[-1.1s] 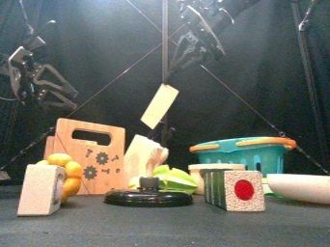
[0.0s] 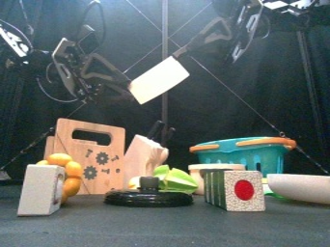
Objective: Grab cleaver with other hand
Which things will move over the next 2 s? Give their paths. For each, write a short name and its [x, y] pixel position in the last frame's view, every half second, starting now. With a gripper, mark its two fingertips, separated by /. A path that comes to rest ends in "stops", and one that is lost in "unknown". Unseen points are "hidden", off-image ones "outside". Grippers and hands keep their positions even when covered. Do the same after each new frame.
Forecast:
cleaver with black handle: [164, 76] [166, 78] [167, 80] [165, 87] [164, 91]
left gripper: [131, 83]/[135, 99] [144, 86]/[142, 90] [142, 85]/[141, 88] [142, 84]/[140, 88] [142, 88]/[140, 91]
right gripper: [187, 48]/[189, 52] [191, 53]/[193, 58] [199, 64]/[201, 69] [203, 76]/[203, 81] [208, 81]/[208, 90]

